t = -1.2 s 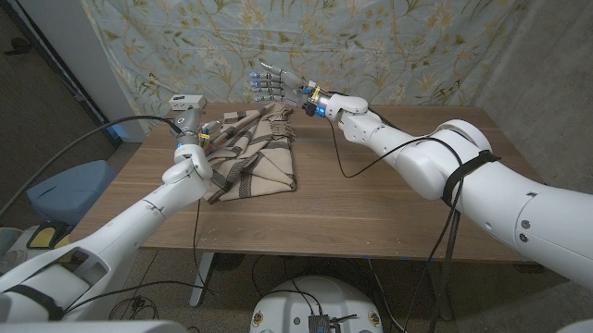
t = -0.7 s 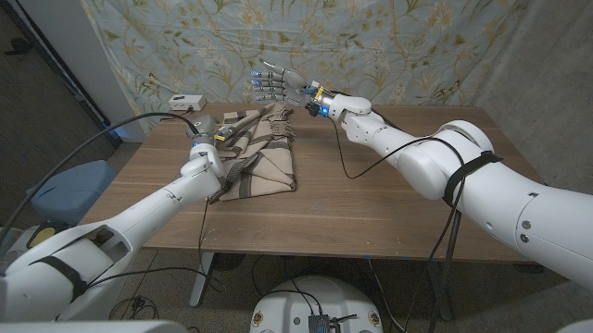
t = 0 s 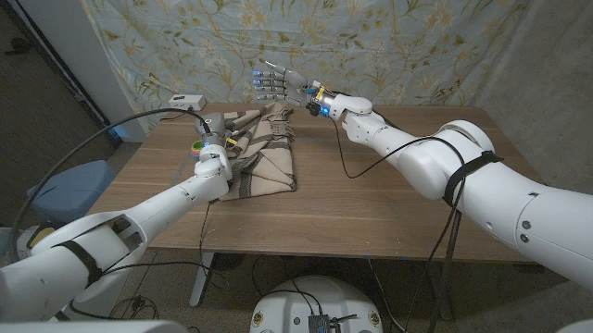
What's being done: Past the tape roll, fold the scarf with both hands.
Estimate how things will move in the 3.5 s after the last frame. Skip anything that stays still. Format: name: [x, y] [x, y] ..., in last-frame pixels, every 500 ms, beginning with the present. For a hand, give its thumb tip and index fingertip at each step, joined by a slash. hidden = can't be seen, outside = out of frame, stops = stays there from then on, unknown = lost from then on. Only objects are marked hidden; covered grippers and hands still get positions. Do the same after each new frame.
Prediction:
beige plaid scarf: [251, 155] [249, 153] [246, 144] [247, 148] [247, 154] stops
left robot hand: [232, 134]/[224, 131] [226, 115]/[220, 109] [221, 97]/[216, 88] [231, 94]/[226, 78] [227, 100]/[218, 75] [203, 120]/[193, 102] [199, 116]/[187, 98] [206, 100]/[191, 78]
right robot hand: [265, 61]/[253, 73] [266, 60]/[252, 72] [269, 56]/[252, 66] [274, 55]/[256, 65] [281, 56]/[264, 66] [293, 56]/[277, 65] [311, 59]/[295, 67] [327, 64]/[313, 70]

